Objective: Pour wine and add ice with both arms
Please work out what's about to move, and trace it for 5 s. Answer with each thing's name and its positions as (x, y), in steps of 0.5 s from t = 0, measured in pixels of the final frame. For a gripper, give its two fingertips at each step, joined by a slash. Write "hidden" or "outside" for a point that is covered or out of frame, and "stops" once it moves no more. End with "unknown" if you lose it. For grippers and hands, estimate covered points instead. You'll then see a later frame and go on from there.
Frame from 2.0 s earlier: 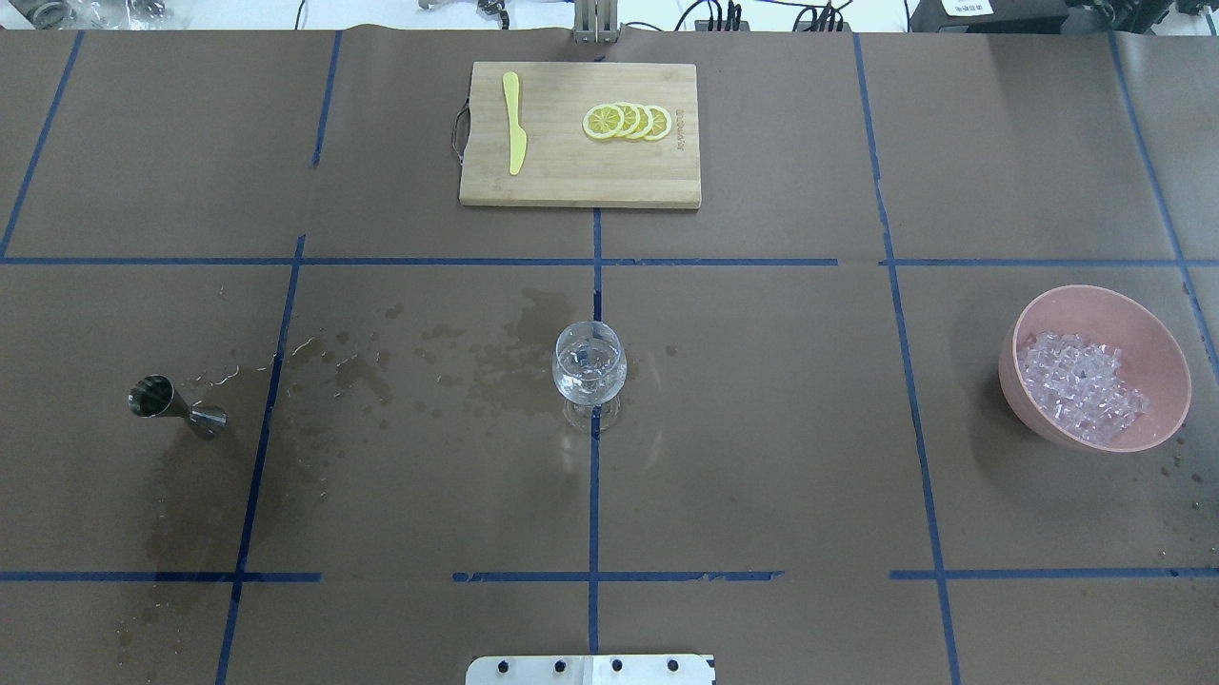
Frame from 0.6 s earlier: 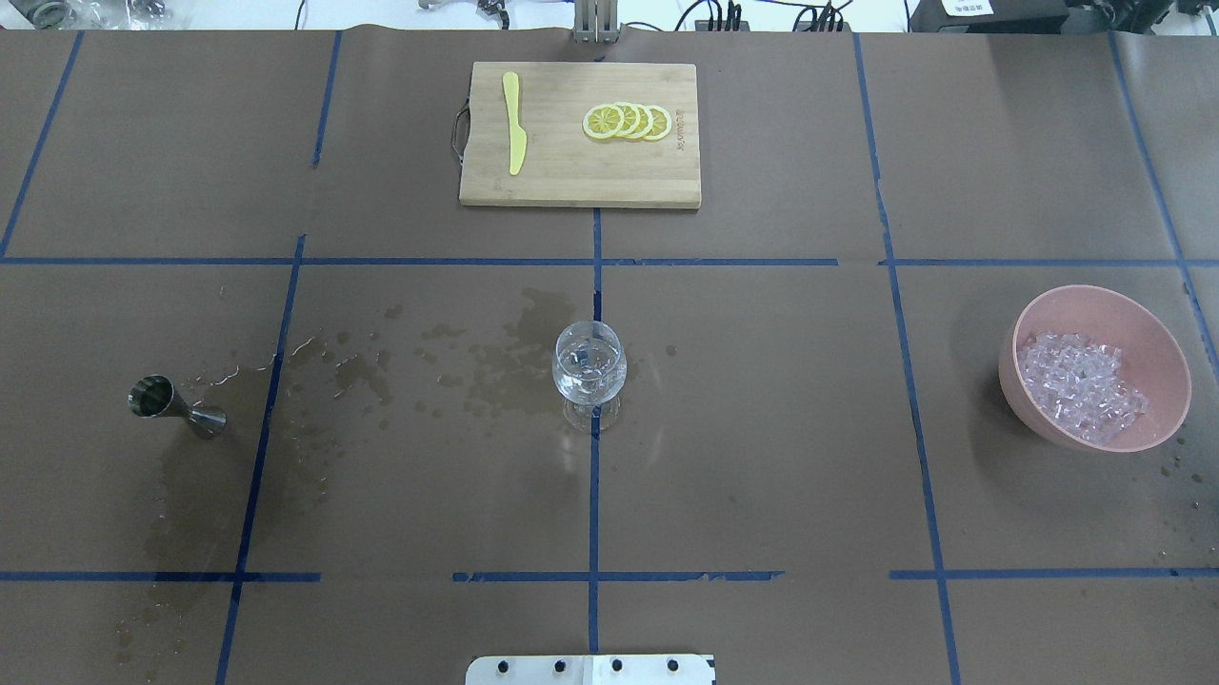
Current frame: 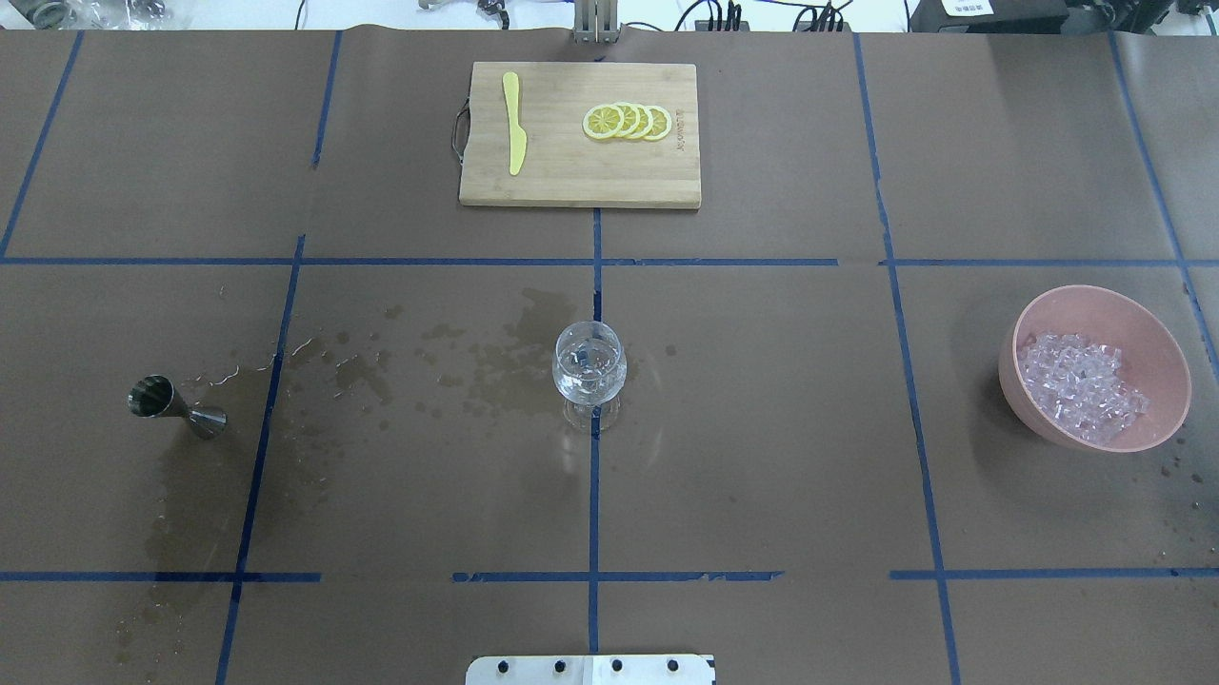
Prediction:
robot's left gripper: outside outside/(16, 209) (51, 238)/(117, 255) (55, 313)/(121, 324) (59, 359)/(128, 369) (72, 384)/(145, 396) (105, 395)/(177, 408) (128, 408)/(199, 422) (144, 405)/(214, 416) (142, 397)/(211, 407) (153, 398)/(215, 407)

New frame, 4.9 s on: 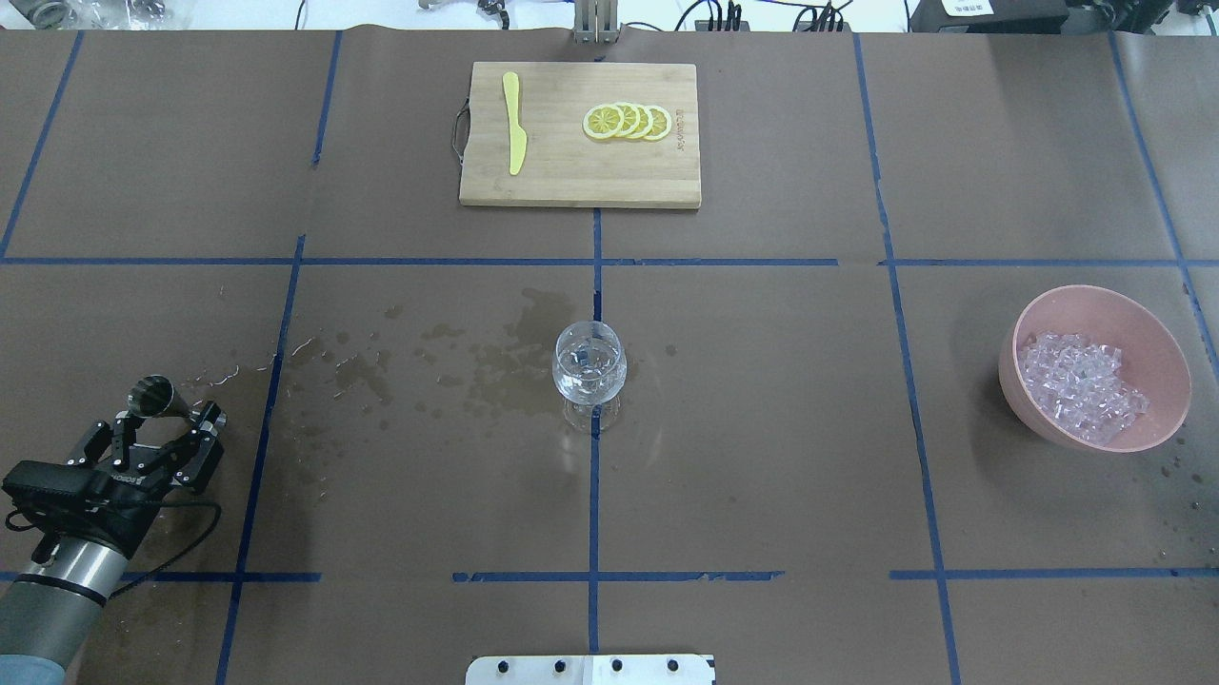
steel jigger: (173, 405) (173, 405) (162, 400) (156, 391) (168, 382) (264, 374) (351, 364) (420, 347) (467, 337) (493, 338) (526, 343)
robot's left gripper: (151, 398)/(214, 406) (163, 396)/(208, 403) (174, 394)/(190, 397) (172, 382)/(189, 386) (181, 371)/(198, 376) (277, 363)/(294, 369) (363, 352)/(381, 359) (425, 336)/(443, 344) (460, 324)/(479, 333) (491, 322)/(509, 332) (514, 326)/(529, 336)

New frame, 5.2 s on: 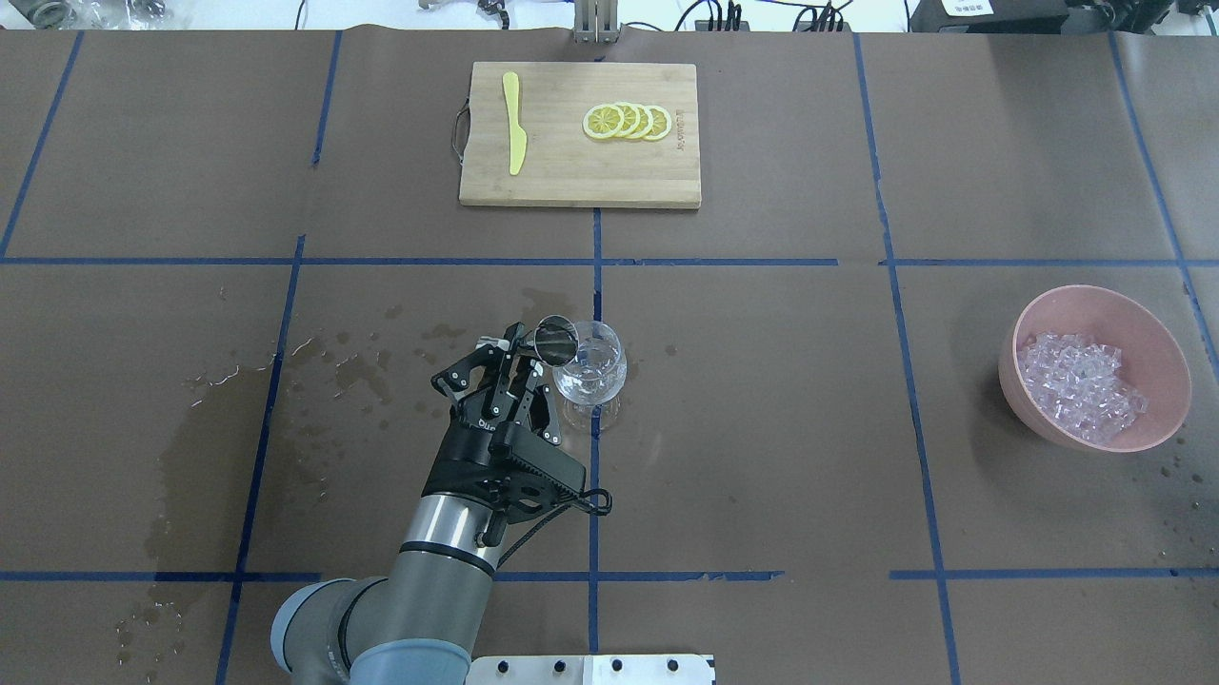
steel jigger: (537, 344) (537, 343) (533, 334) (526, 319) (523, 308) (520, 300) (522, 295) (480, 295) (419, 297) (277, 320) (136, 351)
robot's left gripper: (519, 326)/(533, 337) (524, 323)/(536, 334) (524, 312)/(534, 325) (517, 290)/(525, 304) (516, 281)/(521, 295) (516, 275)/(517, 289) (523, 270)/(521, 283) (504, 254)/(506, 268) (413, 267)/(421, 280) (240, 295)/(254, 307) (125, 326)/(143, 336)
robot's right gripper: outside outside outside (1212, 240)/outside (1203, 245)/outside (1202, 247)/outside (1201, 246)/outside (1197, 239)/outside (1192, 227)/outside stops

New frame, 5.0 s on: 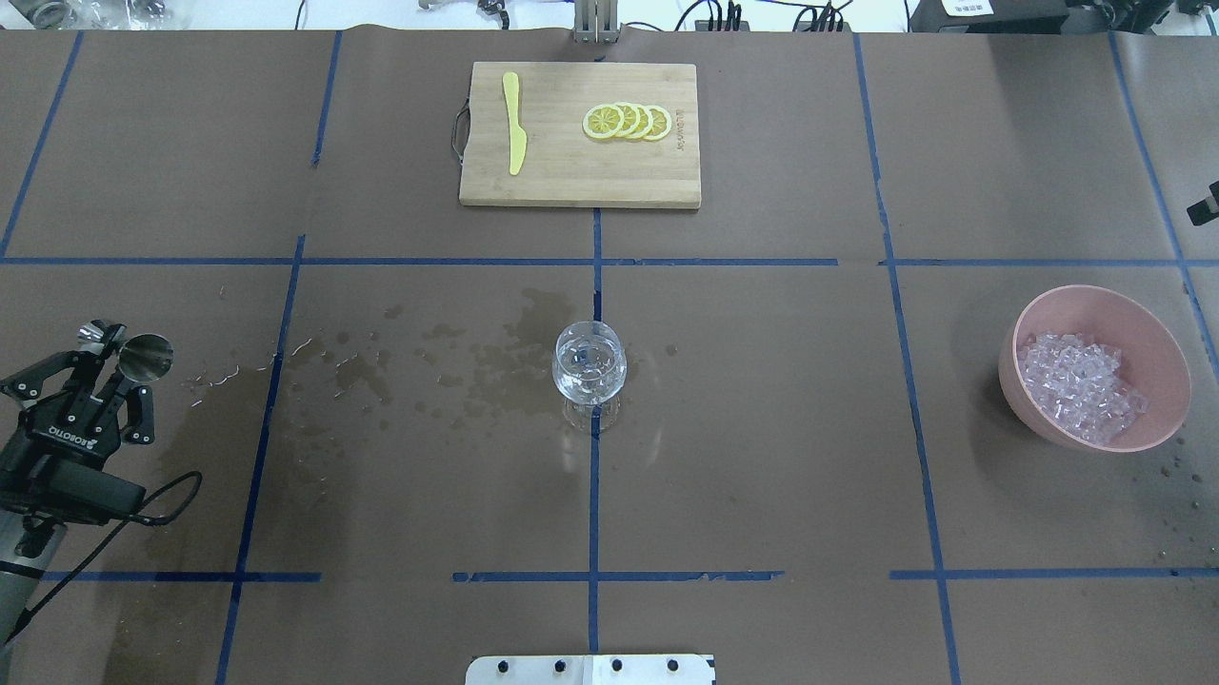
steel jigger: (129, 352) (68, 364) (38, 365) (64, 397) (91, 430) (105, 446) (112, 455) (117, 462) stops
robot's left gripper: (124, 327)/(142, 337) (66, 344)/(86, 354) (58, 356)/(77, 364) (87, 392)/(103, 398) (110, 425)/(125, 432) (124, 437)/(138, 443) (132, 447)/(146, 453) (135, 452)/(150, 459) (136, 455)/(154, 464) (133, 456)/(160, 469) (113, 464)/(172, 498)

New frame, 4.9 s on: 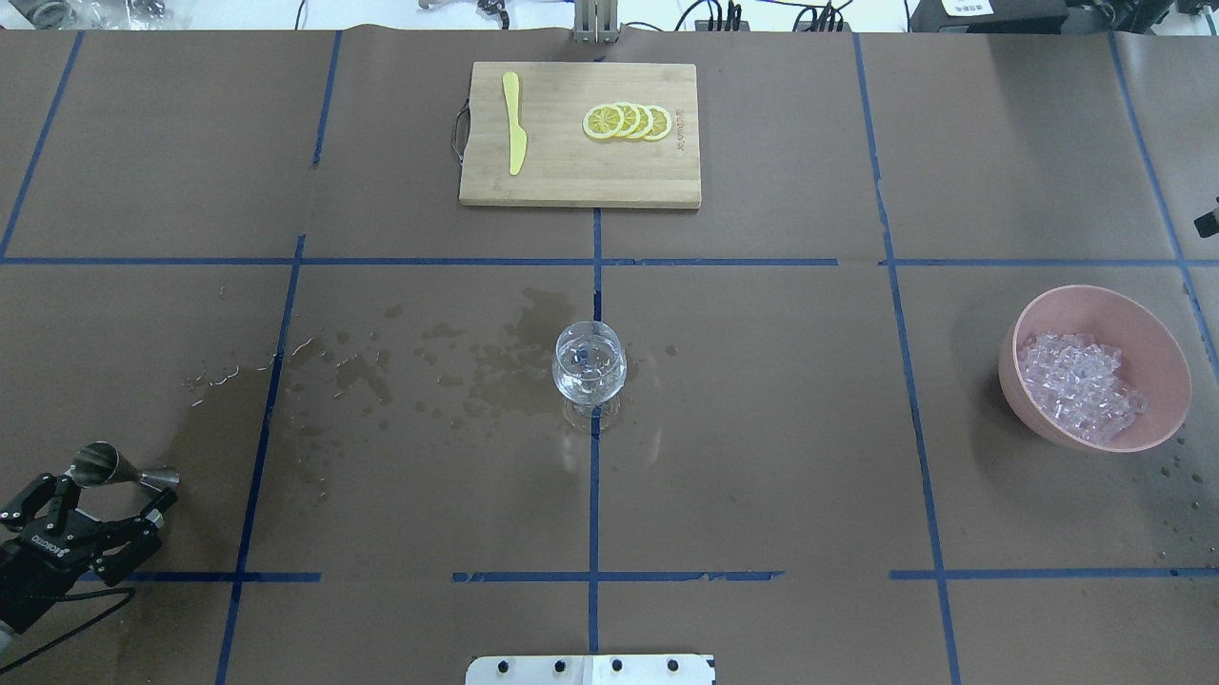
clear ice cube: (1084, 371) (1084, 371) (1084, 371) (1084, 371) (1084, 371) (1084, 371) (1084, 371) (1084, 371) (1084, 371) (1087, 371) (1055, 315)
robot's left gripper: (114, 460)/(172, 491) (93, 477)/(147, 521) (32, 507)/(73, 567) outside outside outside outside outside outside outside outside
robot's right gripper: (1198, 233)/outside (1200, 234)/outside (1203, 236)/outside (1201, 233)/outside (1184, 227)/outside (1106, 255)/(1170, 252) (1062, 321)/(1128, 319) (1060, 357)/(1124, 359) (1064, 369)/(1114, 371) (1079, 368)/(1095, 369) (1047, 313)/(1064, 315)

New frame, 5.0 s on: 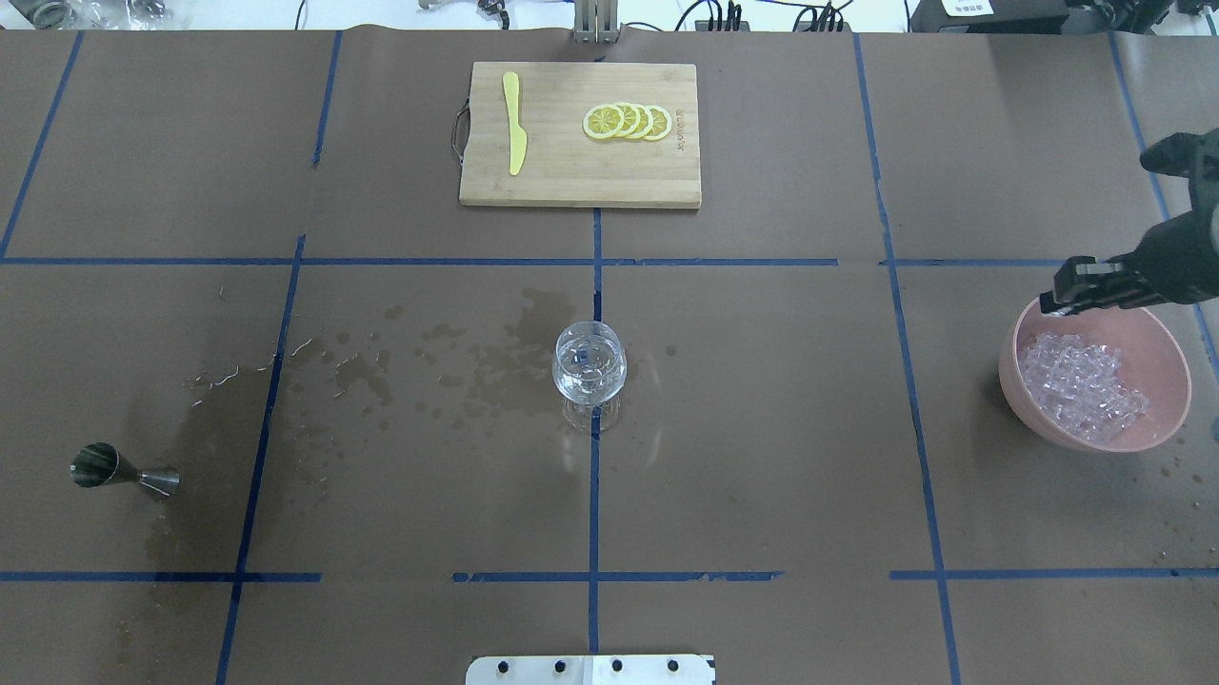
clear ice cube: (1053, 312) (881, 290) (646, 323) (596, 338) (594, 347) (592, 355) stops
robot's right gripper: (1041, 310)/(1058, 312) (864, 281)/(880, 287) (643, 313)/(662, 322) (585, 328)/(604, 338) (572, 321)/(623, 347) (661, 299)/(740, 328) (870, 253)/(949, 259) (1081, 228)/(1160, 219) (1216, 219)/outside outside outside

